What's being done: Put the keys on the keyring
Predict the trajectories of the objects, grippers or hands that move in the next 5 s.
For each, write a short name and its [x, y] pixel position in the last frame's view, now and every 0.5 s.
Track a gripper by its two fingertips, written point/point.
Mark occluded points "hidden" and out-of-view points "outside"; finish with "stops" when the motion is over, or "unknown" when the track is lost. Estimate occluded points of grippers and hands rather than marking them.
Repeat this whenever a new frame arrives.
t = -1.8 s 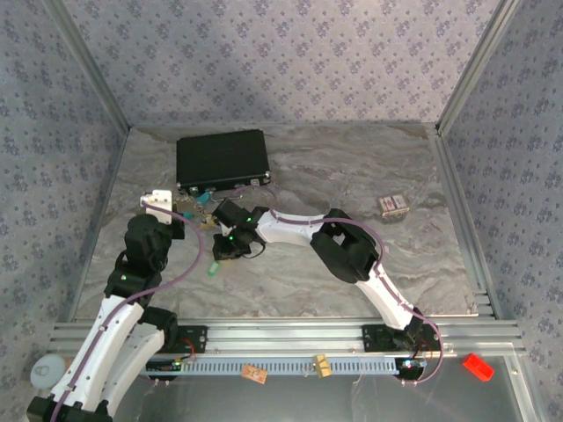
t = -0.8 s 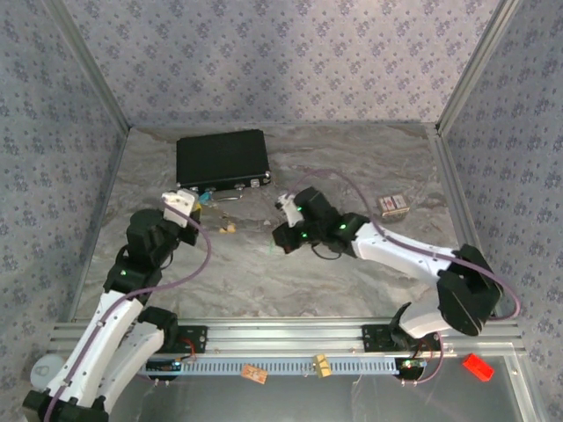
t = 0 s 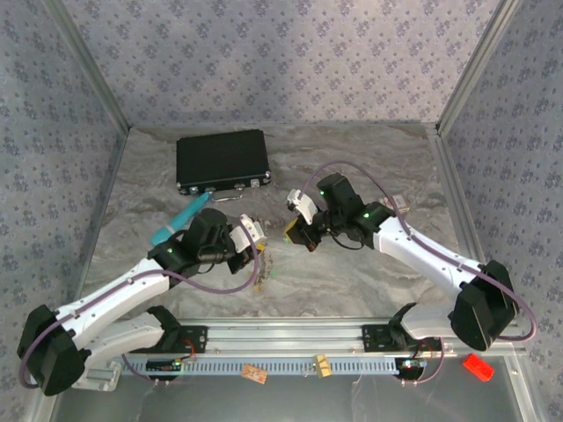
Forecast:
large metal keyring with yellow tags: [262, 253] [269, 261] [273, 262] stops
key with green tag: [271, 273] [278, 275] [278, 260] [280, 255] [280, 253] [279, 252] [280, 255] [279, 254] [274, 255] [273, 256] [277, 270]
robot's right gripper: [285, 234]/[285, 234] [276, 245]/[276, 245] [272, 245]/[272, 245] [271, 245]/[271, 245] [272, 245]/[272, 245] [272, 245]/[272, 245] [280, 240]/[286, 234] [288, 237]/[291, 227] [275, 256]/[277, 245] [273, 255]/[274, 246] [271, 254]/[272, 243]

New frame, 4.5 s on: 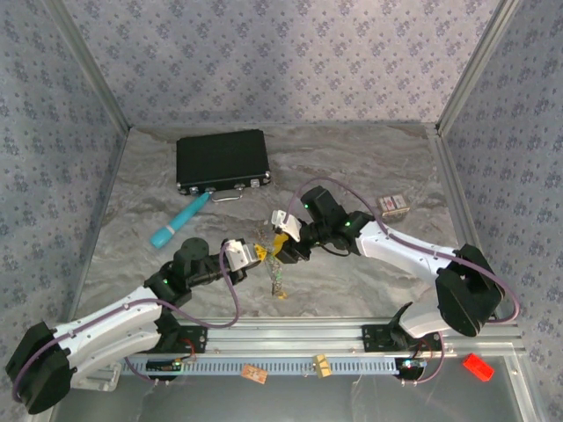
key with green tag: [273, 256] [277, 270] [281, 281] stops
robot's left gripper: [265, 252]/[265, 252] [266, 254]/[266, 254] [267, 254]/[267, 254] [263, 246]/[266, 252] [265, 249]/[268, 257] [266, 251]/[270, 259] [270, 254]/[270, 254] [271, 255]/[271, 255] [272, 256]/[272, 256] [272, 257]/[272, 257] [277, 256]/[277, 256]

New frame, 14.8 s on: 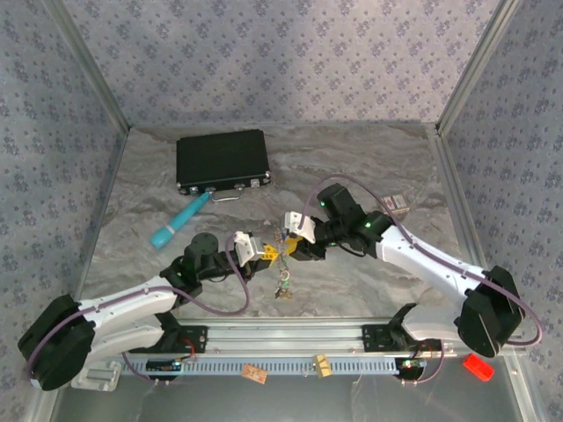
robot's right gripper: [286, 253]/[286, 244] [281, 252]/[282, 245] [282, 251]/[282, 251] [279, 256]/[279, 256] [281, 256]/[281, 248] [282, 255]/[282, 248] [283, 253]/[283, 249] [282, 257]/[282, 252] [281, 255]/[281, 248] [279, 251]/[279, 251] [282, 253]/[282, 253]

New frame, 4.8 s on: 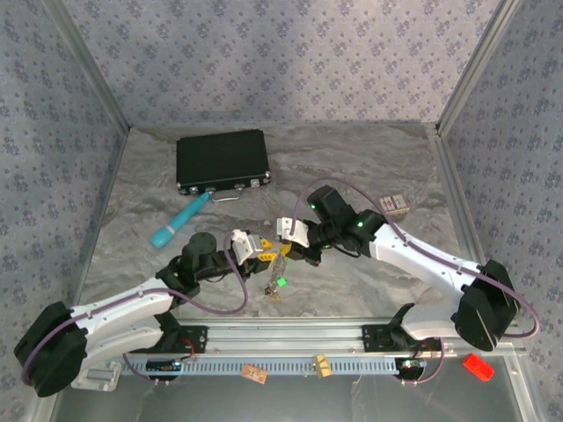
key with green tag: [281, 281] [280, 281] [278, 281] [277, 280] [283, 280] [289, 280] [293, 280] [290, 280] [285, 281] [274, 283] [274, 282]
robot's right gripper: [282, 253]/[282, 252] [279, 255]/[279, 254] [284, 255]/[285, 246] [280, 254]/[280, 249] [282, 252]/[282, 252] [282, 255]/[281, 255] [286, 255]/[287, 248] [284, 253]/[284, 253] [284, 256]/[284, 249] [283, 264]/[283, 254] [281, 268]/[282, 258]

